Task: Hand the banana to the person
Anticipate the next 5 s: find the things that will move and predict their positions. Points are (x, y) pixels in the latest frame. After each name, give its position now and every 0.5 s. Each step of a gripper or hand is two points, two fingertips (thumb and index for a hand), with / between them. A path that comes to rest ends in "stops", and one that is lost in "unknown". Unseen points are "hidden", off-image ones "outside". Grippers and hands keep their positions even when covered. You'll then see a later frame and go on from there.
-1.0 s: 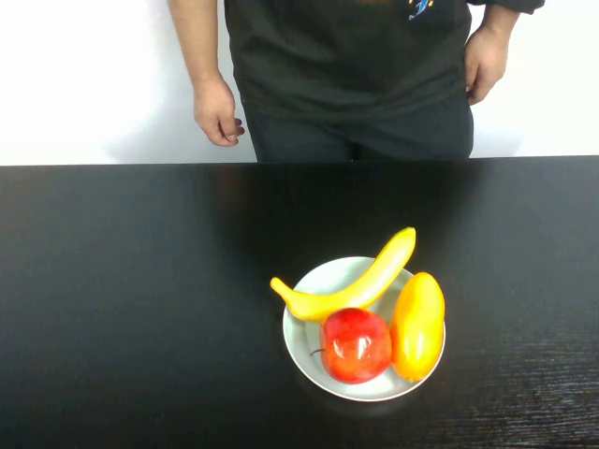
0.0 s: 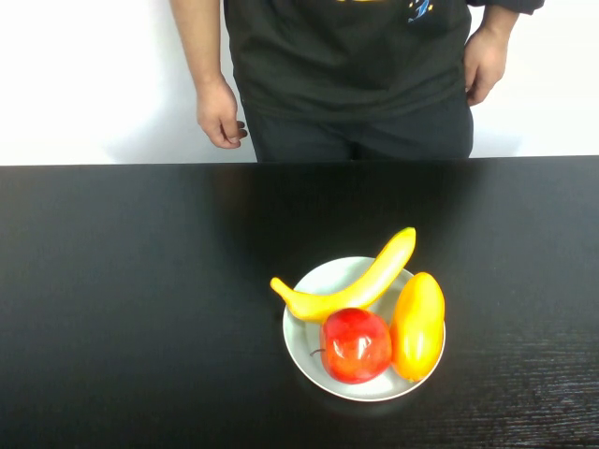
yellow banana: (350, 289) (350, 289) (350, 289) (350, 289) (350, 289) (350, 289) (350, 289) (354, 290) (364, 249) (429, 140) (397, 66)
black robot gripper: outside outside outside outside (447, 239)/(426, 199) (381, 295)/(359, 245) (375, 307)/(350, 265) (373, 312)/(358, 283) (372, 273)/(365, 242) (434, 177)/(431, 136) (402, 109)/(398, 66)
hand on the left: (235, 141)/(240, 146) (236, 142)/(240, 147) (238, 143)/(242, 148) (237, 144)/(241, 149) (233, 145)/(238, 150) (236, 146)/(241, 151) (238, 143)/(242, 148) (239, 144)/(242, 149) (236, 153)/(230, 157) (245, 188)/(297, 218) (261, 204)/(335, 234)
hand on the right: (468, 90)/(469, 105) (467, 90)/(469, 105) (469, 91)/(471, 106) (468, 89)/(469, 104) (470, 89)/(472, 104) (470, 89)/(472, 104) (468, 89)/(470, 104) (468, 89)/(470, 104) (469, 88)/(471, 103) outside (471, 65)/(469, 76)

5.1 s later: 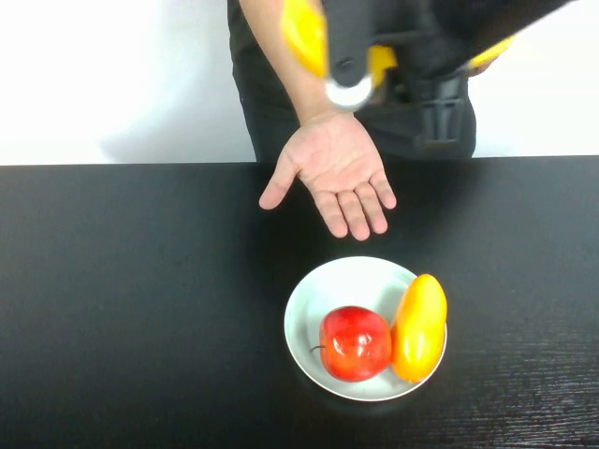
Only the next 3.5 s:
yellow banana: (386, 54) (346, 138) (338, 165) (329, 176) (315, 169) (315, 173) (309, 174) (303, 175)
black robot gripper: (390, 97)/(386, 54) (342, 169)/(339, 133) (345, 178)/(338, 139) (382, 189)/(368, 146) (522, 292)/(499, 254) (524, 299)/(500, 262) outside outside
hand on the left: (265, 206)/(341, 235) (261, 203)/(331, 229) (258, 206)/(320, 223) (256, 213)/(313, 214) (252, 214)/(304, 188) (254, 219)/(305, 192) (246, 219)/(296, 191) (238, 219)/(286, 191)

